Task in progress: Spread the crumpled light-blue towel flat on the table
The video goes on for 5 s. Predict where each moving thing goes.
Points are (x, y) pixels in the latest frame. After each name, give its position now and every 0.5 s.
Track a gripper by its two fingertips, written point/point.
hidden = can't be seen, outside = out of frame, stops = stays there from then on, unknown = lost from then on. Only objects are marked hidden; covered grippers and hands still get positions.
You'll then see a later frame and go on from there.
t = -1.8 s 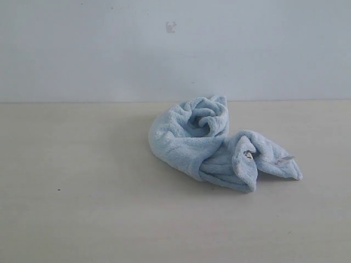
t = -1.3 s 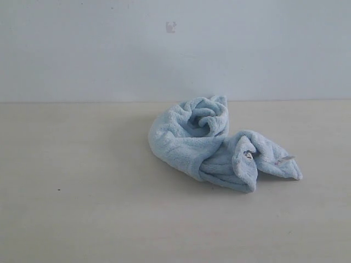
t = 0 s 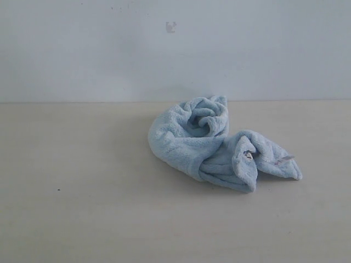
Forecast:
robot's right gripper: outside outside outside (322, 181)/(323, 181) (296, 167)/(297, 167) (274, 157)/(288, 155) (235, 201)/(267, 175) (224, 212)/(238, 193) (255, 182)/(265, 166) (260, 182)/(280, 159) (256, 182)/(268, 168)

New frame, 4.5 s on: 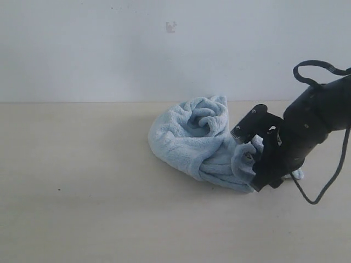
light-blue towel: (215, 147) (216, 147) (219, 148) (256, 155) (260, 161) (257, 163) stops
robot's left gripper: outside outside outside outside outside outside outside (48, 109)/(50, 110) (177, 110)/(177, 112) (211, 108)/(211, 109) (227, 112)/(235, 125)
robot's right gripper: (260, 182)/(280, 159) (256, 182)/(268, 168) (283, 172)/(284, 172) (333, 122)/(335, 121) (326, 153)/(327, 153) (326, 190)/(328, 190) (312, 184)/(313, 183) (313, 197)/(314, 196) (312, 195)/(313, 194) (309, 192)/(310, 191) (309, 192)/(310, 191)

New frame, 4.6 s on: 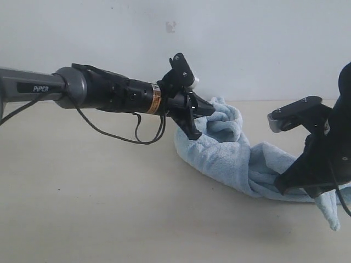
light-blue towel: (257, 164) (257, 164) (257, 164) (257, 166) (259, 175) (261, 177) (262, 182) (265, 189) stops
robot's left gripper: (216, 110)/(217, 111) (226, 112)/(234, 125) (226, 114)/(236, 127) (222, 106)/(233, 116) (198, 110)/(208, 120) (172, 114)/(182, 122) (134, 119)/(138, 122) (106, 137)/(109, 140) (117, 134)/(120, 134) (132, 133)/(134, 132) (132, 127)/(135, 126)
robot's right gripper: (308, 191)/(310, 190) (309, 192)/(310, 191) (309, 192)/(310, 191) (314, 197)/(315, 197) outside outside (328, 220)/outside (258, 159)/(302, 142) (231, 135)/(253, 126) (241, 140)/(261, 135) (239, 92)/(241, 92)

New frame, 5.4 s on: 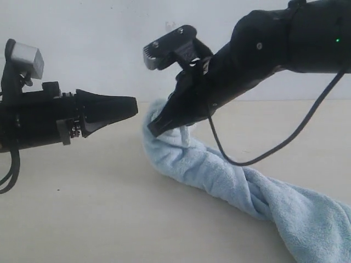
light-blue towel: (253, 191) (250, 197) (246, 199) (241, 201) (241, 201) (238, 204) (229, 221) (228, 224) (227, 220) (227, 222) (227, 222)
robot's left gripper: (136, 106)/(138, 105) (124, 108)/(127, 107) (118, 110)/(121, 109) (122, 104)/(125, 102) (123, 103)/(125, 101) (124, 103)/(126, 101) (125, 101)/(127, 99) (145, 138)/(156, 151) (161, 110)/(179, 128) (179, 129)/(194, 145) (179, 142)/(195, 160)
robot's right gripper: (170, 119)/(172, 118) (159, 185)/(173, 174) (178, 176)/(200, 160) (227, 171)/(249, 168) (213, 173)/(234, 171) (213, 177)/(215, 177) (218, 229)/(219, 229) (209, 235)/(222, 229) (220, 186)/(237, 181) (247, 175)/(265, 168) (256, 170)/(275, 165)

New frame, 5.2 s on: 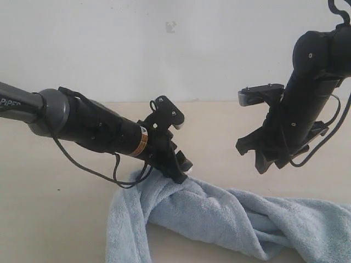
light-blue towel: (227, 222) (226, 221) (223, 215) (209, 195) (211, 212) (214, 232) (213, 237) (213, 237) (213, 237) (213, 237) (189, 228)
robot's left gripper: (177, 152)/(192, 170) (183, 167)/(197, 185) (157, 153)/(158, 155) (146, 72)/(148, 73) (150, 195)/(151, 198) outside outside (76, 187)/(102, 205) (44, 236)/(76, 262) (56, 258)/outside (65, 200)/(67, 202)
robot's right gripper: (256, 170)/(275, 165) (256, 170)/(275, 165) (255, 170)/(274, 166) (256, 174)/(275, 169) (275, 200)/(295, 194) (312, 219)/(334, 210) (307, 193)/(330, 185) (251, 197)/(269, 187) (241, 190)/(261, 183) stops

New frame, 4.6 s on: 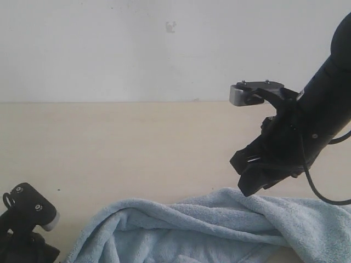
light-blue towel: (213, 237) (185, 227) (154, 218) (148, 223) (147, 225) (147, 227) (147, 227) (145, 225) (143, 219) (146, 203) (144, 201)
robot's left gripper: (57, 259)/outside (57, 179)/(59, 181) (17, 132)/(19, 134) outside outside outside/(13, 189) (85, 206)/(114, 225) (89, 198)/(119, 215) (91, 198)/(122, 213) (92, 197)/(122, 211) (94, 196)/(124, 208)
robot's right gripper: (240, 190)/(259, 183) (239, 190)/(259, 183) (226, 215)/(243, 207) (221, 220)/(238, 213) (218, 225)/(235, 219) (216, 231)/(233, 224) outside/(273, 251) outside (278, 176)/(278, 175) (260, 126)/(260, 125) (249, 138)/(279, 129)

